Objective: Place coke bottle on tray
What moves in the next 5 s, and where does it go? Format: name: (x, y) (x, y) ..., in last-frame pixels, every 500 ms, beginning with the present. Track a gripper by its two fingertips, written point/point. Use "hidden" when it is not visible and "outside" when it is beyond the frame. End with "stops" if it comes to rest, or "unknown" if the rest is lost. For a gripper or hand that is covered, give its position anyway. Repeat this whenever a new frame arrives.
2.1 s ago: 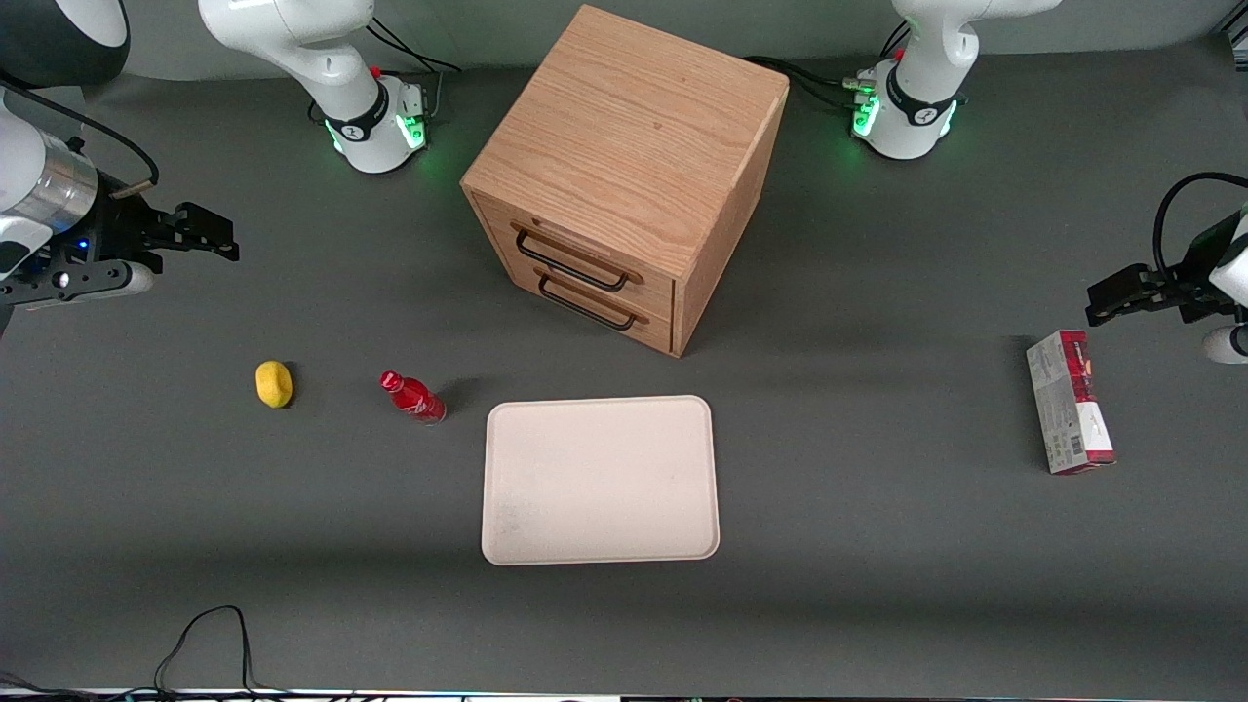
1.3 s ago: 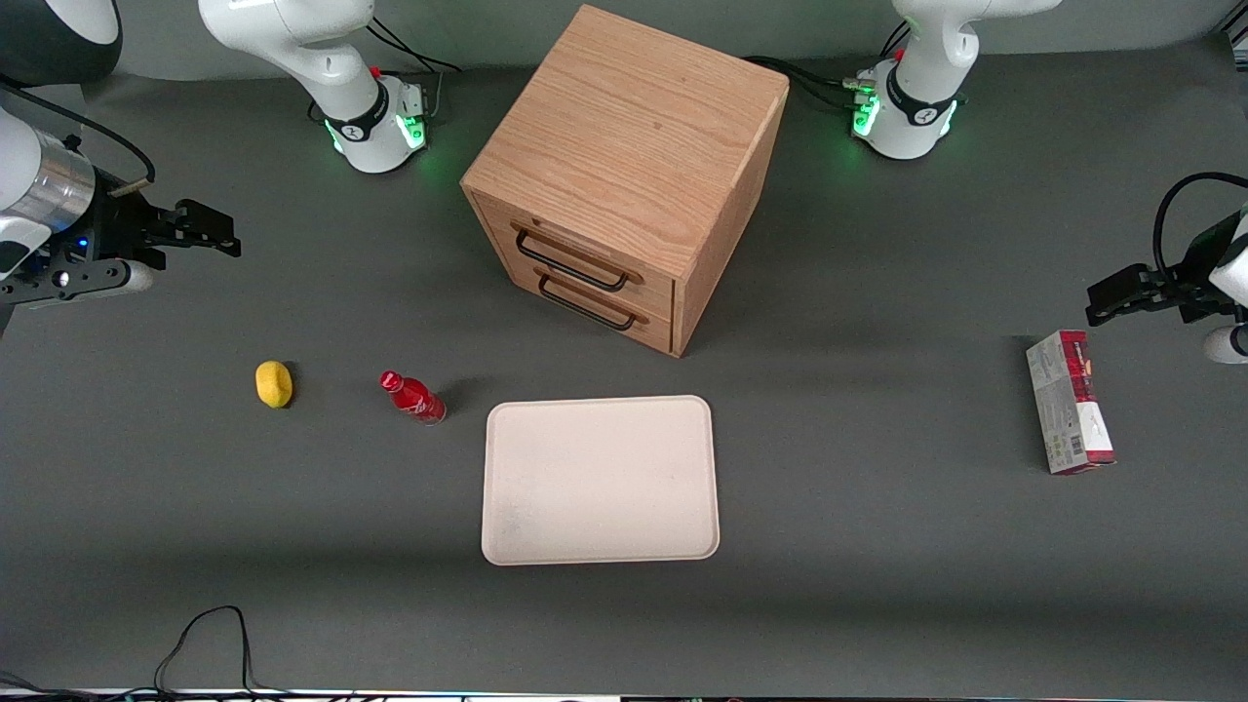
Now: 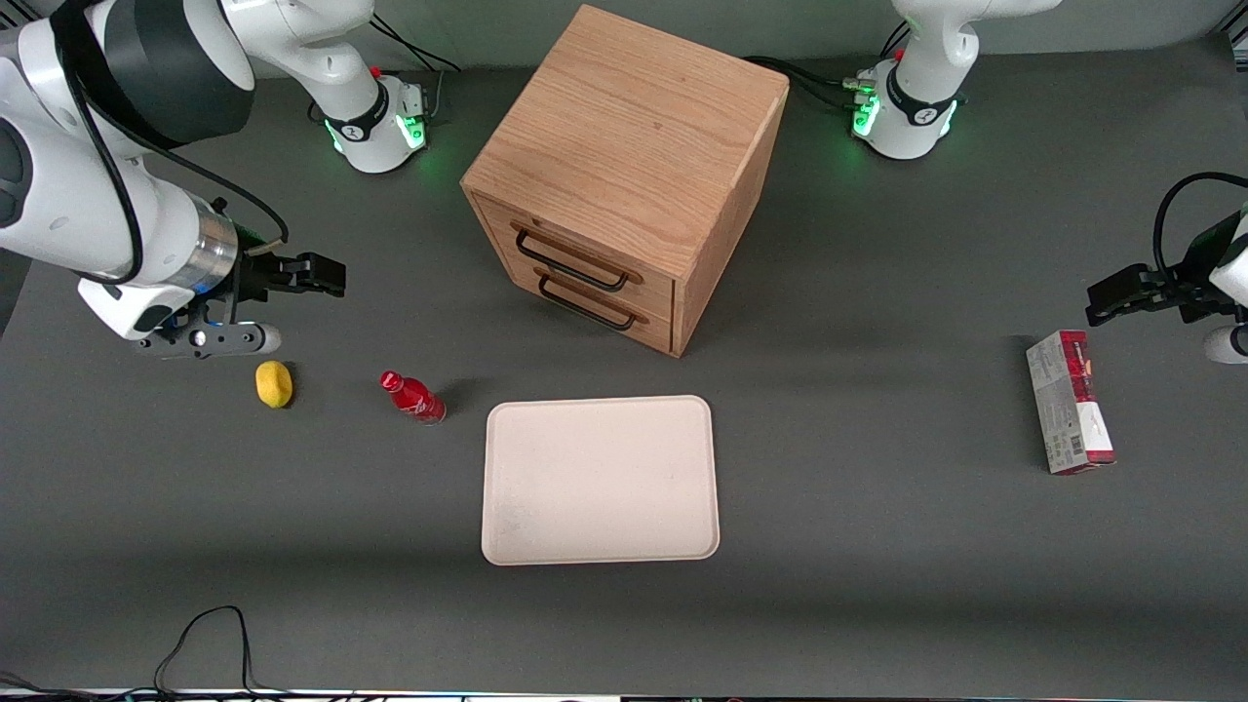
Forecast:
red coke bottle: (413, 398) (413, 398) (413, 398) (413, 398) (413, 398) (413, 398) (409, 394) (393, 381) (354, 353) (314, 325) (324, 343)
gripper: (268, 293)/(339, 289) (307, 344)/(372, 341) (347, 384)/(406, 382) (365, 391)/(421, 390) (372, 387)/(427, 385) (380, 387)/(422, 385) (389, 383)/(408, 382) (359, 366)/(379, 366) (258, 300)/(281, 299) (206, 267)/(230, 265) (278, 328)/(302, 328)

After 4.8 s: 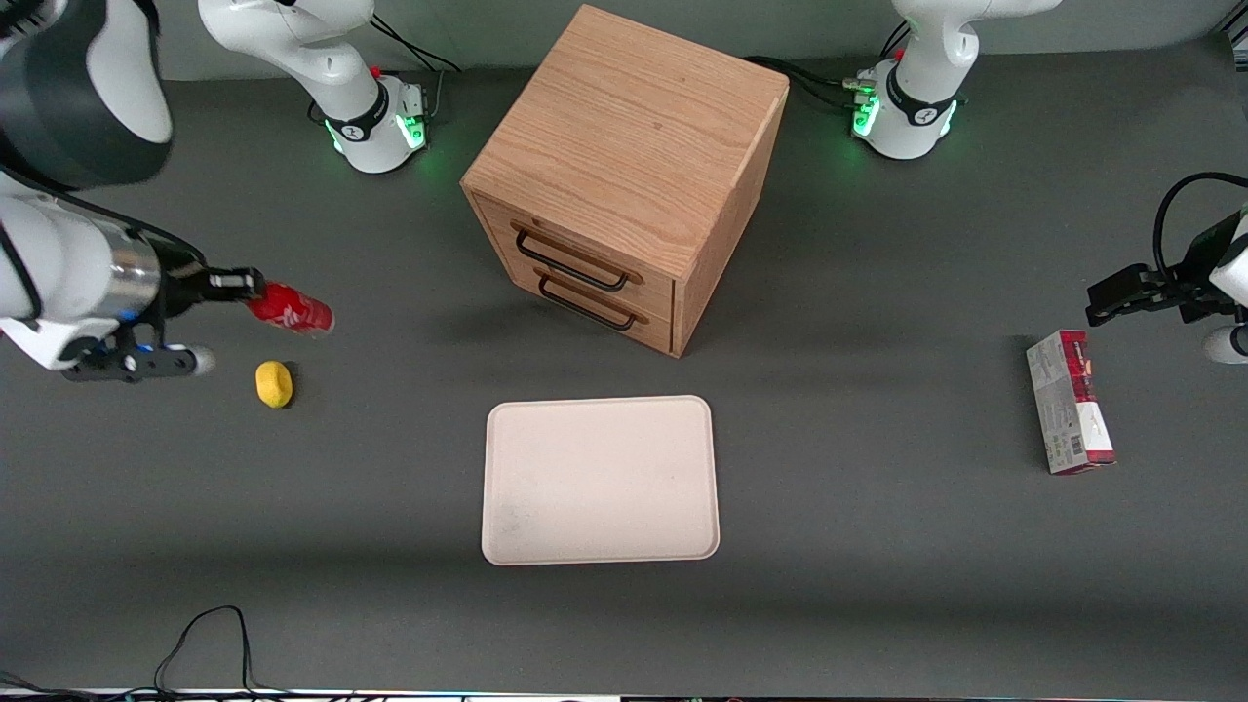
red coke bottle: (287, 306) (398, 417) (465, 493) (488, 507) (496, 508) stops
gripper: (241, 294)/(265, 293) (372, 416)/(393, 419) (441, 479)/(460, 486) (458, 490)/(477, 497) (472, 491)/(490, 498) (467, 490)/(499, 504) (454, 486)/(506, 509) (454, 486)/(507, 509) (421, 457)/(479, 475) (306, 352)/(369, 353) (228, 280)/(295, 271)

